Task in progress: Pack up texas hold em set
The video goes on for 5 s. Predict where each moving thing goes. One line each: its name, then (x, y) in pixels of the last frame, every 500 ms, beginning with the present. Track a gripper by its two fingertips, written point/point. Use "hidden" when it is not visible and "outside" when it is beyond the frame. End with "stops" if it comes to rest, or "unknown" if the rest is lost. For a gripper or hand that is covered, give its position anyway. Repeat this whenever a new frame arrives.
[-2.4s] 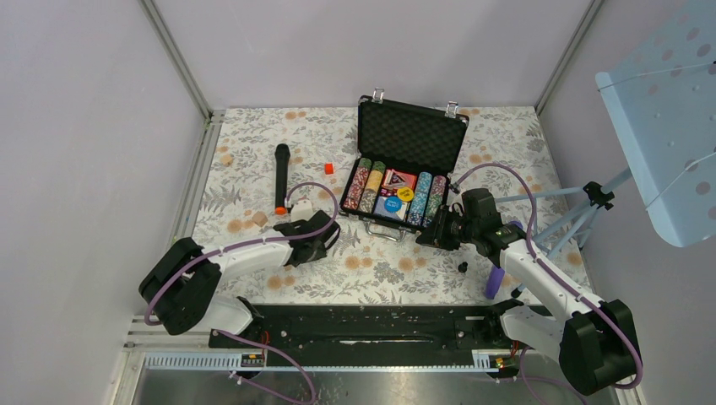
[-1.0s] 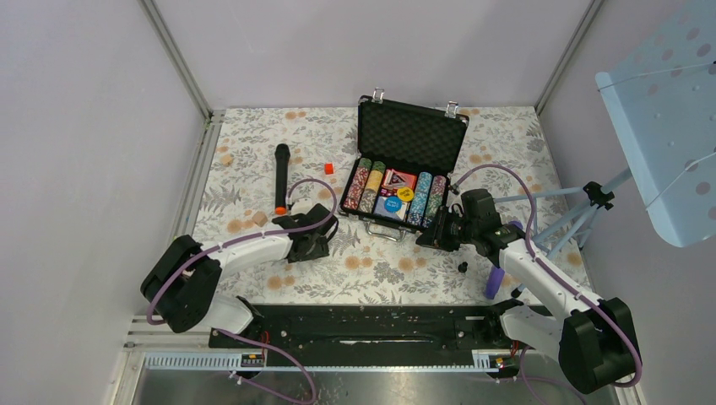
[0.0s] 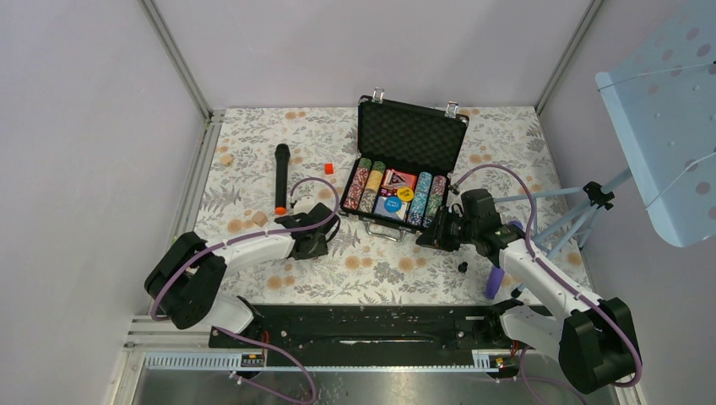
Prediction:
robot's left gripper: (307, 252)/(319, 249) (308, 251)/(320, 249) (319, 244)/(329, 242) (305, 240)/(325, 235) (279, 252)/(302, 244) (287, 254)/(305, 248) (305, 253)/(321, 249) (307, 249)/(321, 246) stops

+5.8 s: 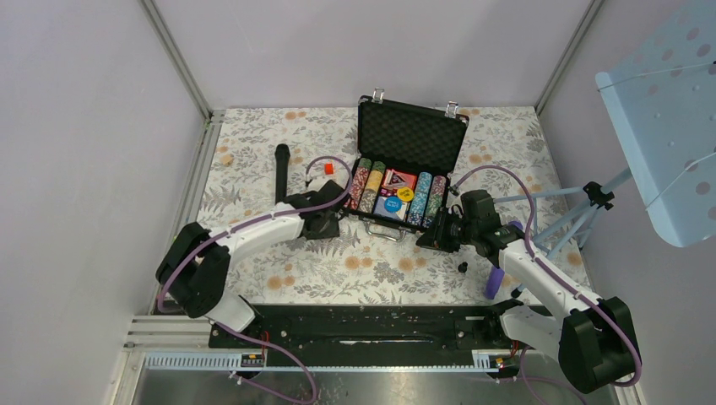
robot's left gripper: (320, 234)/(331, 232) (356, 185)/(367, 185) (358, 190)/(369, 191) (354, 190)/(371, 191) (358, 191)/(373, 192) (362, 195)/(375, 196) (363, 197)/(372, 198) (364, 194)/(369, 194) (361, 194)/(365, 194) (356, 189)/(357, 190) (349, 186)/(360, 188)

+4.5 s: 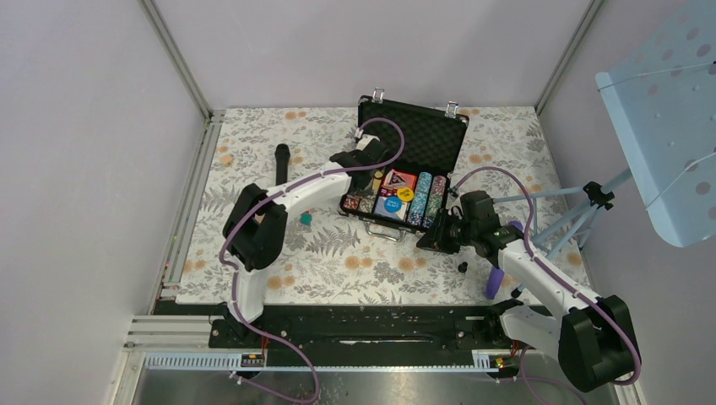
robot's left gripper: (355, 189)/(356, 189) (348, 186)/(359, 188) (283, 190)/(306, 187) (262, 204)/(286, 200) (262, 206)/(286, 202) (261, 206)/(286, 202) (261, 206)/(285, 202) (260, 205)/(284, 201) (259, 206)/(284, 202) (259, 207)/(283, 203) (245, 205)/(276, 199)
robot's right gripper: (417, 244)/(421, 245) (417, 243)/(420, 244) (379, 188)/(385, 190) (360, 183)/(366, 185) (362, 188)/(368, 189) (360, 188)/(365, 189) (364, 190)/(364, 190) (366, 181)/(366, 181) (354, 198)/(354, 198) (344, 197)/(344, 197) (346, 203)/(346, 203)

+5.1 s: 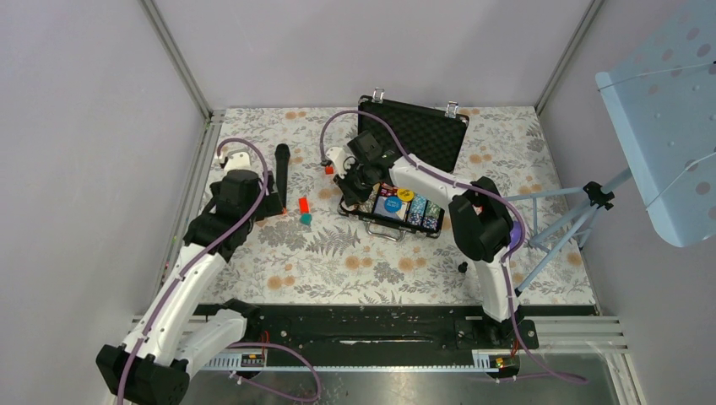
robot's right gripper: (347, 204)/(347, 204) (349, 203)/(349, 203) (350, 202)/(350, 202) (349, 201)/(349, 201) (349, 187)/(349, 187) (346, 196)/(346, 196) (352, 193)/(352, 193) (352, 198)/(352, 198) (349, 201)/(350, 197) (348, 188)/(350, 182) (386, 72)/(400, 68)

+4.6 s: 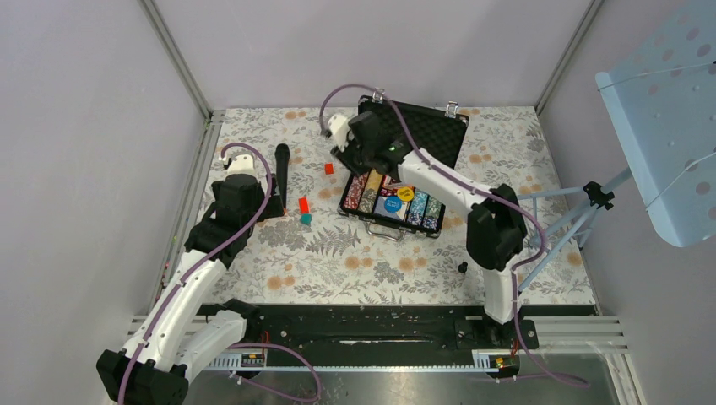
black poker case: (404, 168) (404, 168) (401, 171) (393, 195) (393, 196) (393, 196) (393, 196) (393, 196) (390, 195) (385, 194) (380, 194)
robot's left gripper: (240, 203)/(275, 198) (240, 203)/(275, 198) (241, 203)/(275, 198) (242, 203)/(276, 199) (284, 204)/(310, 200) (333, 202)/(346, 200) (352, 210)/(353, 210) (357, 213)/(358, 213) (365, 220)/(366, 220) (341, 209)/(341, 209) (327, 213)/(327, 212)
robot's right gripper: (348, 167)/(355, 158) (394, 62)/(409, 60) (399, 108)/(412, 108) (385, 219)/(395, 217) (400, 190)/(400, 190) (395, 205)/(395, 205) (397, 206)/(397, 206) (398, 207)/(398, 207) (399, 208)/(399, 208) stops

